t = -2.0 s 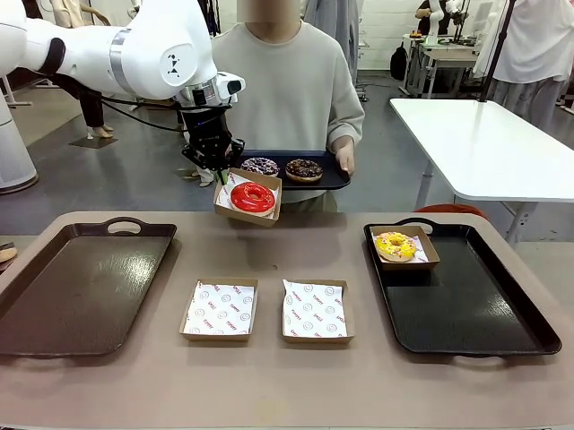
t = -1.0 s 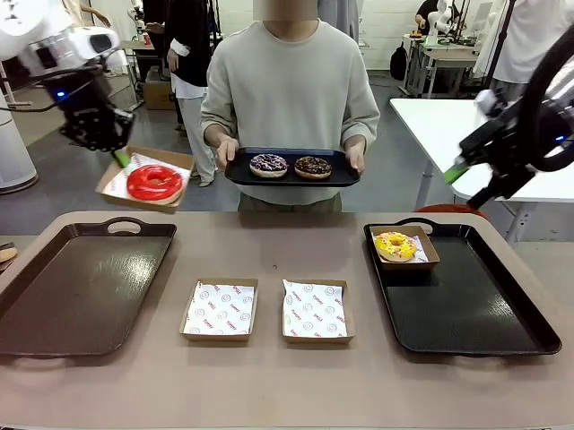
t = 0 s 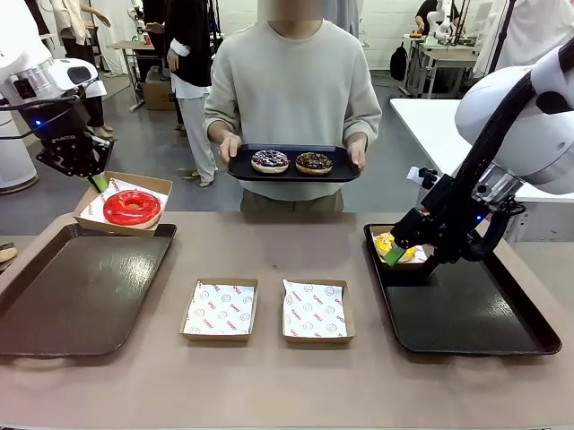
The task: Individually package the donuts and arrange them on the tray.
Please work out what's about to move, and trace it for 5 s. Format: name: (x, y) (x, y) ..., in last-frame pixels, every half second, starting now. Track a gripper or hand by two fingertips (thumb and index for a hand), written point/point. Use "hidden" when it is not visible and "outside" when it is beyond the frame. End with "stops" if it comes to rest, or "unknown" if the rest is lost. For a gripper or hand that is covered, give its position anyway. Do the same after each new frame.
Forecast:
red glazed donut: (132, 209) (120, 213) (109, 218) (93, 227) (103, 240) (112, 240) (112, 240) (117, 242) (122, 244) (127, 247) (130, 250)
paper-lined cardboard box: (124, 204) (113, 208) (102, 213) (86, 221) (96, 234) (105, 235) (105, 235) (110, 236) (116, 239) (122, 242) (125, 245)
robot's left gripper: (102, 190)/(101, 190) (101, 190)/(100, 190) (98, 192)/(97, 192) (70, 209)/(69, 209) (80, 220)/(80, 220) (86, 220)/(86, 220) (87, 221)/(86, 221) (93, 224)/(92, 224) (97, 225)/(96, 226) (103, 230)/(103, 230) (108, 232)/(107, 232)
robot's right gripper: (421, 276)/(388, 263) (418, 277)/(385, 265) (415, 277)/(382, 265) (379, 273)/(338, 269) (371, 289)/(328, 292) (372, 296)/(329, 301) (372, 297)/(329, 301) (373, 308)/(329, 305) (372, 311)/(328, 308) stops

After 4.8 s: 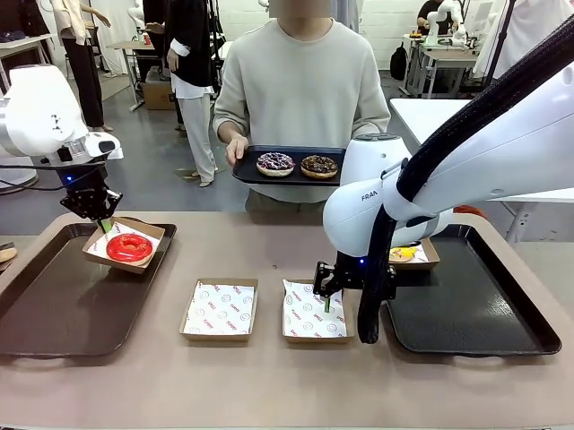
paper-lined cardboard box: (317, 311) (317, 311) (318, 311) (319, 310) (317, 289) (313, 263) (309, 239) (304, 220) (299, 205) stops
chocolate donut with sprinkles: (319, 167) (319, 167) (319, 167) (319, 167) (318, 166) (317, 165) (316, 164) (314, 165) (312, 168) (304, 182) (297, 196)
hand on the left: (239, 159)/(235, 168) (239, 159)/(235, 168) (239, 159)/(235, 168) (239, 159)/(234, 168) (237, 156)/(233, 167) (236, 154)/(232, 166) (241, 154)/(239, 165) (274, 165)/(282, 164) (298, 177)/(317, 167) (291, 188)/(317, 183) (283, 199)/(317, 199)
robot's left gripper: (106, 231)/(106, 231) (109, 233)/(108, 233) (124, 234)/(100, 233) (128, 231)/(95, 230) (128, 227)/(92, 227) (118, 209)/(82, 219) (75, 179)/(56, 206) (11, 168)/(12, 210) outside/(0, 231) stops
robot's right gripper: (371, 314)/(327, 310) (372, 313)/(328, 309) (351, 318)/(346, 318) (351, 318)/(346, 317) (348, 317)/(347, 316) (345, 292)/(344, 292) (340, 233)/(340, 233) (332, 210)/(331, 210) (330, 204)/(330, 204) stops

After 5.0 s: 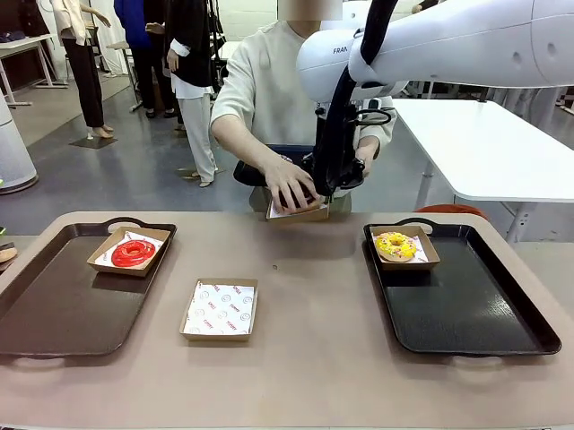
paper-lined cardboard box: (298, 201) (298, 202) (298, 202) (298, 202) (298, 202) (321, 197) (384, 212) (428, 235) (432, 248) stops
chocolate donut with sprinkles: (297, 196) (299, 201) (299, 201) (299, 201) (299, 200) (320, 196) (378, 213) (420, 237) (423, 250) stops
chocolate donut with white drizzle: (274, 166) (283, 165) (271, 166) (261, 168) (256, 172) (257, 169) (261, 168) stops
dark blue serving tray: (299, 167) (304, 167) (295, 168) (286, 170) (281, 173) (282, 170) (285, 169) stops
hand on the left: (283, 199)/(317, 199) (303, 171)/(300, 184) (261, 167)/(257, 175) (227, 164)/(220, 169) (222, 170)/(214, 173) (223, 166)/(216, 170) (226, 164)/(220, 169) (228, 164)/(222, 169) stops
hand on the right: (360, 167)/(365, 176) (366, 168)/(371, 176) (356, 167)/(361, 174) (348, 167)/(352, 174) (342, 170)/(347, 177) (343, 167)/(348, 174) (346, 166)/(352, 173) (348, 166)/(354, 173) stops
robot's left gripper: outside/(1, 233) outside/(1, 233) outside/(1, 233) outside/(1, 233) outside/(1, 233) (27, 178)/(23, 220) (109, 177)/(82, 208) (167, 216)/(126, 231) (190, 249)/(147, 255) (195, 275)/(152, 277) (211, 295)/(168, 295)
robot's right gripper: (329, 201)/(328, 201) (329, 201)/(329, 201) (329, 201)/(329, 201) (329, 201)/(329, 201) (329, 201)/(329, 201) (345, 192)/(345, 192) (429, 211)/(428, 210) (462, 242)/(461, 242) (461, 251)/(460, 251) stops

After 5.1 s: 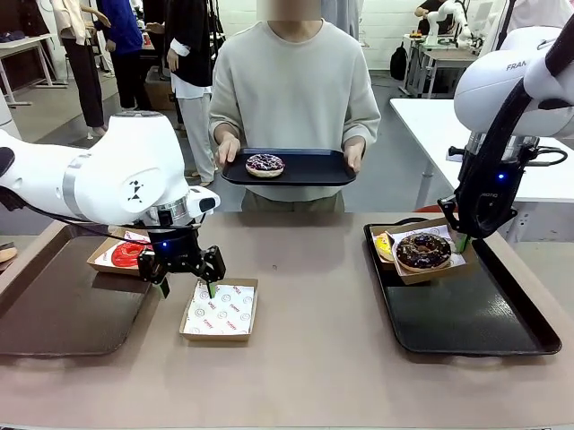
paper-lined cardboard box: (432, 251) (432, 251) (433, 258) (436, 277) (437, 288) (437, 294) (432, 296) (426, 298) (426, 301) stops
chocolate donut with sprinkles: (423, 253) (423, 253) (425, 261) (429, 281) (430, 293) (429, 299) (424, 300) (420, 301) (419, 305) stops
robot's left gripper: (212, 296)/(169, 296) (212, 296)/(169, 296) (213, 293)/(169, 293) (213, 290)/(168, 286) (212, 293)/(167, 290) (211, 295)/(166, 291) (210, 298)/(165, 295) (209, 299)/(165, 297) (204, 304)/(172, 303) (201, 306)/(178, 306) (191, 306)/(189, 306)
robot's right gripper: (461, 250)/(460, 250) (461, 250)/(460, 250) (460, 252)/(459, 252) (464, 277)/(464, 277) (468, 285)/(468, 285) (465, 296)/(464, 296) (457, 299)/(456, 299) (453, 299)/(453, 299) (467, 300)/(440, 297) (475, 298)/(434, 293) (477, 296)/(432, 291)

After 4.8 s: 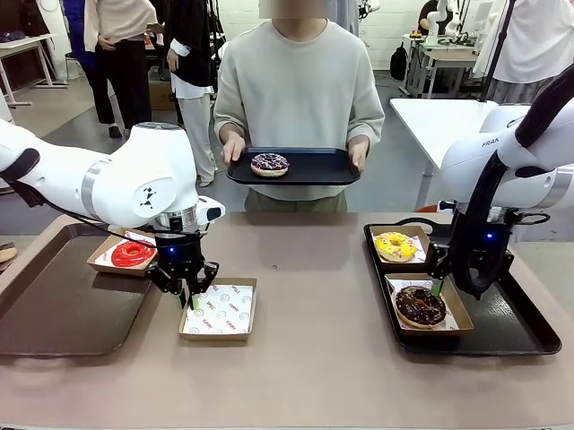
paper-lined cardboard box: (219, 309) (219, 305) (220, 302) (230, 259) (241, 217) (243, 211) stops
chocolate donut with white drizzle: (270, 165) (270, 166) (270, 167) (269, 167) (268, 167) (266, 168) (268, 156) (259, 173) (248, 204) (245, 209) (244, 209)
hand on the left: (235, 159)/(229, 165) (236, 159)/(229, 165) (238, 159)/(230, 165) (237, 150)/(228, 158) (237, 142)/(227, 150) (252, 161)/(275, 157) (253, 158)/(287, 156) (247, 170)/(284, 174) (252, 192)/(270, 200) (253, 178)/(245, 187) (225, 163)/(220, 171)
hand on the right: (356, 164)/(361, 171) (356, 165)/(361, 172) (356, 166)/(361, 173) (354, 167)/(360, 173) (352, 168)/(359, 174) (350, 167)/(356, 174) (350, 166)/(356, 174) (351, 165)/(357, 172) (350, 165)/(356, 171) (347, 166)/(353, 173) (343, 168)/(349, 176)
robot's left gripper: (195, 307)/(184, 307) (190, 305)/(190, 305) (191, 293)/(191, 293) (198, 243)/(197, 243) (212, 211)/(211, 211) (214, 204)/(214, 204) stops
robot's right gripper: (474, 298)/(435, 294) (479, 294)/(434, 288) (487, 280)/(446, 266) (572, 263)/(554, 227) outside outside stops

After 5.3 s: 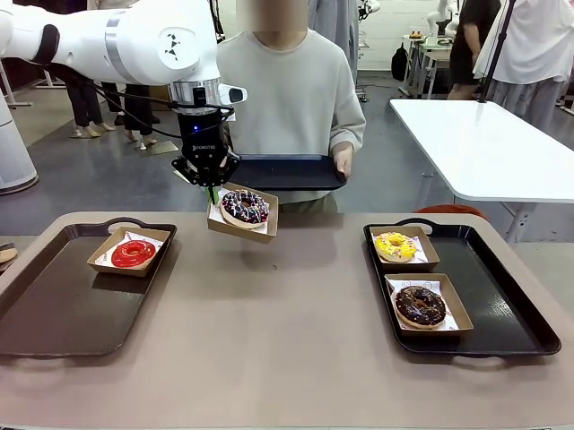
paper-lined cardboard box: (243, 212) (243, 212) (238, 212) (149, 217) (85, 238) (65, 257) (65, 256) (58, 271) (50, 285) (49, 295) (56, 299)
chocolate donut with white drizzle: (244, 209) (244, 209) (239, 209) (157, 214) (95, 236) (77, 258) (77, 257) (69, 271) (61, 284) (60, 295) (66, 299)
dark blue serving tray: (281, 173) (280, 171) (288, 168) (296, 167) (318, 164) (379, 150) (421, 142) (453, 153) (480, 163) (488, 165) (489, 165)
hand on the left: (222, 165)/(216, 173) (221, 163)/(215, 171) (228, 159)/(222, 168) (234, 161)/(229, 172) (256, 161)/(254, 173) (332, 153)/(330, 164) (397, 150)/(398, 159) (451, 163)/(449, 173) (495, 175)/(493, 184) (504, 179)/(505, 186) (505, 179)/(506, 187)
hand on the right: (341, 170)/(346, 178) (340, 169)/(346, 176) (348, 165)/(354, 173) (355, 162)/(359, 169) (374, 150)/(377, 156) (417, 132)/(410, 136) (423, 120)/(432, 126) (437, 135)/(445, 136) (450, 147)/(458, 144) (458, 146)/(466, 142) (458, 146)/(466, 143)
robot's left gripper: (215, 203)/(215, 203) (215, 203)/(215, 203) (209, 202)/(209, 202) (117, 193)/(116, 193) (50, 230)/(50, 230) (34, 249)/(33, 249) (34, 248)/(34, 248) (31, 252)/(31, 252) (14, 278)/(14, 278) (16, 288)/(16, 288) (26, 295)/(25, 295)

